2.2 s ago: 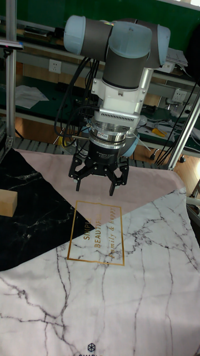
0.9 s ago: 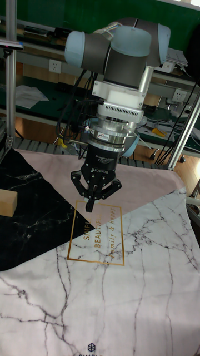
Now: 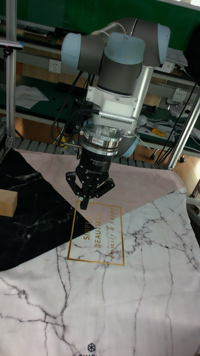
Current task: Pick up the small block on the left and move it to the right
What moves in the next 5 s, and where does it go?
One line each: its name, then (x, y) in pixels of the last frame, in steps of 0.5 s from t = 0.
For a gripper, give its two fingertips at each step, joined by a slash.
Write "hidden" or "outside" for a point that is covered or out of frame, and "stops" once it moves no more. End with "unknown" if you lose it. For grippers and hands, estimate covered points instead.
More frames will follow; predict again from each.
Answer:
black two-finger gripper: (82, 209)/(85, 209) (79, 209)/(82, 210) (79, 208)/(82, 208) (82, 209)/(85, 209) (86, 210)/(89, 210) (88, 209)/(91, 209) (79, 209)/(84, 209) (45, 213)/(61, 212) (17, 211)/(36, 213) (0, 209)/(23, 212) (0, 209)/(21, 212)

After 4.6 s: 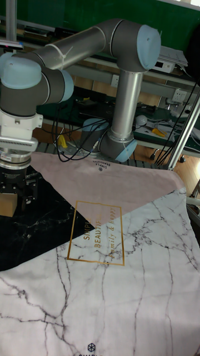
small wooden block: (7, 203) (7, 203) (7, 203) (7, 203) (7, 203) (7, 203) (7, 203) (7, 203) (7, 202) (7, 200) (8, 198)
black two-finger gripper: (0, 208)/(23, 211) (0, 209)/(21, 212) (0, 209)/(19, 213) (0, 211)/(15, 216) (0, 202)/(15, 206) (0, 198)/(18, 201) (0, 200)/(17, 203) (0, 201)/(16, 205) (0, 202)/(19, 206) (0, 202)/(19, 205) (0, 201)/(19, 203)

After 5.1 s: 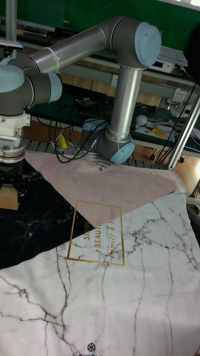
small wooden block: (8, 197) (18, 193) (57, 197) (68, 198) (85, 201) (108, 205) (124, 211) (134, 226) (141, 236) (142, 237) (141, 238)
black two-finger gripper: (0, 201)/(19, 203) (7, 197)/(30, 198) (45, 201)/(69, 202) (56, 202)/(79, 203) (74, 204)/(96, 206) (97, 209)/(119, 210) (113, 215)/(135, 216) (123, 229)/(145, 231) (130, 239)/(152, 241) (131, 240)/(153, 242) (131, 241)/(153, 243)

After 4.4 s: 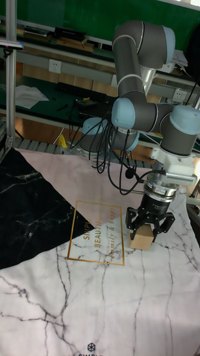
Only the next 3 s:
small wooden block: (142, 237) (142, 238) (141, 239) (141, 242) (140, 245) (140, 247) (140, 247)
black two-finger gripper: (132, 240)/(153, 242) (131, 241)/(153, 243) (130, 242)/(152, 244) (129, 240)/(154, 243) (129, 238)/(156, 241) (129, 237)/(151, 239) (129, 237)/(137, 238)

